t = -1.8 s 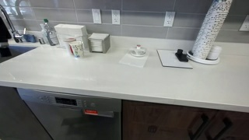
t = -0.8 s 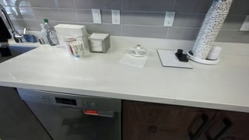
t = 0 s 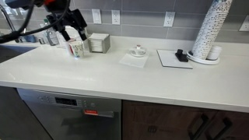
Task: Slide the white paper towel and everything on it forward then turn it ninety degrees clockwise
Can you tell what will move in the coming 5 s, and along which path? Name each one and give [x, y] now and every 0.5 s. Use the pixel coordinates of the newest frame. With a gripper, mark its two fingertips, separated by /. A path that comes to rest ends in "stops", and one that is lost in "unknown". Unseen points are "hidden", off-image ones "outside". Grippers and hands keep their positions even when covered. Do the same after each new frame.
gripper: [85, 40]/[70, 40] [109, 47]/[94, 47] [110, 47]/[95, 47] [117, 46]/[103, 44] [132, 50]/[121, 49] [135, 53]/[133, 53] [136, 57]/[136, 57] [138, 57]/[138, 57] [138, 57]/[138, 57] [139, 59]/[139, 59] [139, 61]/[139, 61]

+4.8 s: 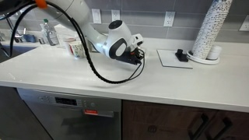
white paper towel: [135, 58] [135, 58] [134, 58] [133, 60] [130, 61] [127, 63] [126, 63] [125, 63] [125, 63] [119, 63] [112, 64]
coiled white cable: [138, 52] hidden hidden hidden hidden [131, 61] [131, 61] [130, 61] [130, 61] [125, 62] [119, 64]
small white and red item: hidden hidden hidden hidden hidden [131, 54] [130, 54] [129, 54] [129, 54] [124, 55] [117, 55]
gripper: [139, 61]/[139, 61] [140, 62]/[139, 62] [139, 63]/[139, 63] [136, 64]/[136, 64] [131, 67]/[131, 67] [123, 69]/[123, 69] [115, 67]/[115, 67] [115, 67]/[115, 67] [115, 67]/[115, 67] [110, 68]/[110, 68] [102, 68]/[102, 68]

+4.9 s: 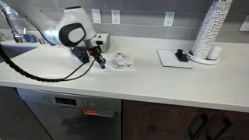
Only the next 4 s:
white paper towel: [114, 64] [106, 64] [102, 65] stops
coiled white cable: [121, 63] [113, 64] [109, 64] stops
small white and red item: [119, 55] [112, 56] [108, 56] stops
gripper: [104, 68]/[104, 68] [96, 68]/[95, 68] [91, 68]/[91, 68] [91, 61]/[91, 61] [99, 54]/[94, 52] [106, 51]/[92, 49] [95, 52]/[81, 51] [81, 44]/[69, 42] [66, 33]/[55, 32]

